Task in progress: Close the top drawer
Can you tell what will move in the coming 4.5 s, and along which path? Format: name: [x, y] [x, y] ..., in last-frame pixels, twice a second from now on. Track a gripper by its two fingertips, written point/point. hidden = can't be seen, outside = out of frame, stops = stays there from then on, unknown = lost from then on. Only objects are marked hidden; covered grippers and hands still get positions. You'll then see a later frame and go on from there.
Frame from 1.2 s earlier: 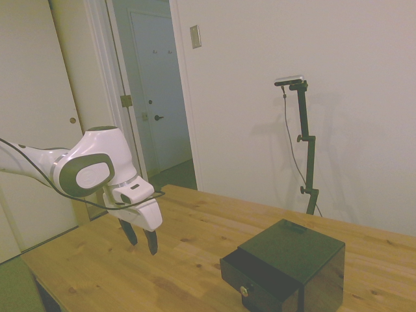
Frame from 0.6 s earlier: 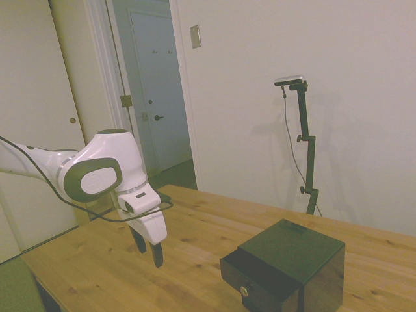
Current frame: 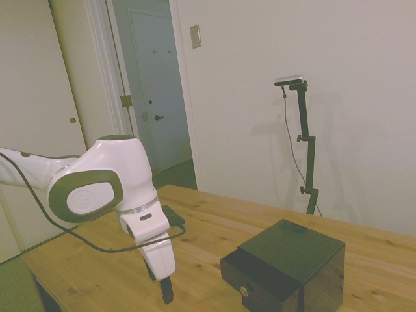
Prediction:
black drawer with gold knob: [259, 282] [259, 282] [259, 282] [259, 282] [259, 282] [259, 282] [259, 282] [262, 280] [266, 277] [270, 275]
gripper: [169, 298]/[156, 277] [185, 308]/[169, 286] [211, 305]/[191, 284] [219, 297]/[199, 278] [212, 293]/[199, 281] [206, 290]/[202, 286] [216, 294]/[216, 294] [234, 288]/[234, 288] [247, 282]/[247, 282] [259, 278]/[259, 278]

